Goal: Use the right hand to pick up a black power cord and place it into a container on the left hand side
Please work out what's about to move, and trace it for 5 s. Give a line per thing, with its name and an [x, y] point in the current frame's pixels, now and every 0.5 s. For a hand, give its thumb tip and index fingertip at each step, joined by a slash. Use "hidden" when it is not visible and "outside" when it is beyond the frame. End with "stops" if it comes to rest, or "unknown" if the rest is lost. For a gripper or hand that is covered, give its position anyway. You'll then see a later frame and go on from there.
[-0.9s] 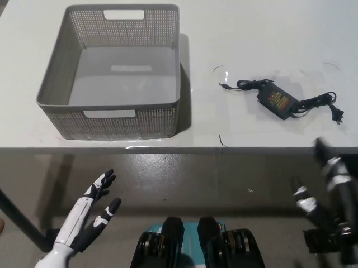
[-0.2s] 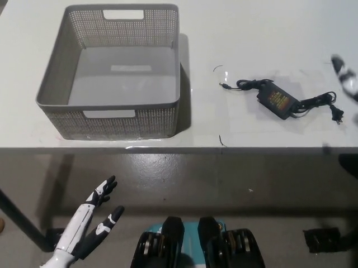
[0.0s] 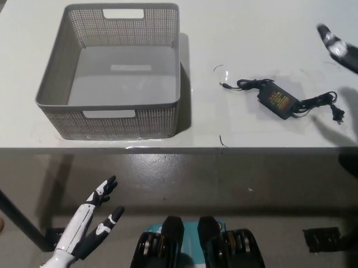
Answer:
black power adapter with cord: [280, 100] [280, 100] [280, 100] [280, 100] [280, 100] [280, 100] [279, 97] [288, 89] [299, 77] [279, 7] hidden
left robot hand: [122, 208]/[115, 177] [124, 206]/[116, 175] [123, 201]/[116, 169] [121, 194]/[117, 163] [122, 193]/[117, 161] [122, 190]/[117, 158] [119, 183]/[116, 152] [115, 181]/[116, 151] [114, 177]/[116, 148] [112, 175]/[115, 146] [117, 185]/[114, 154]
right robot hand: [321, 26]/[357, 0] [297, 19]/[323, 0] [294, 39]/[311, 9] [285, 60]/[299, 31] [270, 88]/[283, 62] [264, 106]/[277, 81] [266, 105]/[276, 81] [276, 96]/[287, 71] [286, 83]/[299, 57] [263, 12]/[279, 0] outside

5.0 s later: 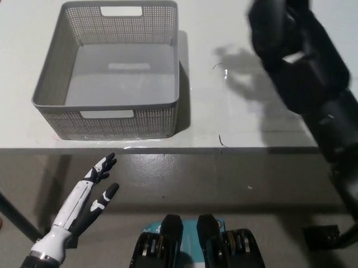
black power adapter with cord: hidden hidden [95, 2] [130, 42] [136, 61] [142, 93] [138, 95] stops
left robot hand: [117, 185]/[114, 154] [123, 188]/[118, 155] [129, 189]/[124, 155] [134, 182]/[128, 148] [140, 179]/[134, 144] [143, 180]/[138, 144] [149, 184]/[143, 148] [152, 186]/[146, 150] [141, 182]/[141, 150] [122, 172]/[129, 144] [114, 170]/[123, 141]
right robot hand: outside outside [89, 0]/[99, 0] [121, 47]/[124, 11] [127, 65]/[130, 32] [119, 56]/[129, 13] [131, 25]/[155, 5] [178, 10]/[219, 0] [270, 72]/[314, 39] [277, 177]/[299, 127] [241, 211]/[253, 170]

